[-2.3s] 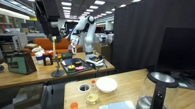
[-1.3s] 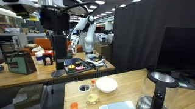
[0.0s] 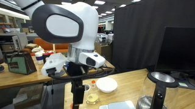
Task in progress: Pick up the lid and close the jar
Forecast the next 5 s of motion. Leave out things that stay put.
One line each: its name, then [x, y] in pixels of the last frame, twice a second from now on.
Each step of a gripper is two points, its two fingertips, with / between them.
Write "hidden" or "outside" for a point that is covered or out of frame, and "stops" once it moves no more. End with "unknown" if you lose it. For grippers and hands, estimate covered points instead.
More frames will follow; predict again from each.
gripper: [76, 108]/[73, 92] [77, 106]/[74, 91] outside/[82, 96] outside/[89, 102] outside/[88, 103] outside/[89, 107] outside outside outside outside outside

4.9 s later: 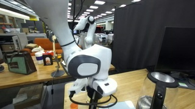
clear glass lid: hidden [92, 107] [96, 89] [92, 77] [93, 78] [94, 82] [94, 85] [94, 86] [93, 85] [92, 87] [91, 87]
gripper: outside outside/[94, 107] [98, 88]/[98, 84] [93, 76]/[93, 73] [94, 78]/[94, 75] [95, 81]/[95, 78] [96, 85]/[95, 82] [96, 85]/[95, 83] [94, 85]/[94, 82] [93, 88]/[91, 83] [92, 91]/[89, 82]

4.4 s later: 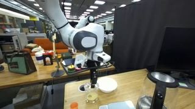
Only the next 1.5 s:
gripper: [93, 87]/[92, 83] [92, 91]/[90, 82] [88, 94]/[85, 84] [78, 99]/[74, 88]

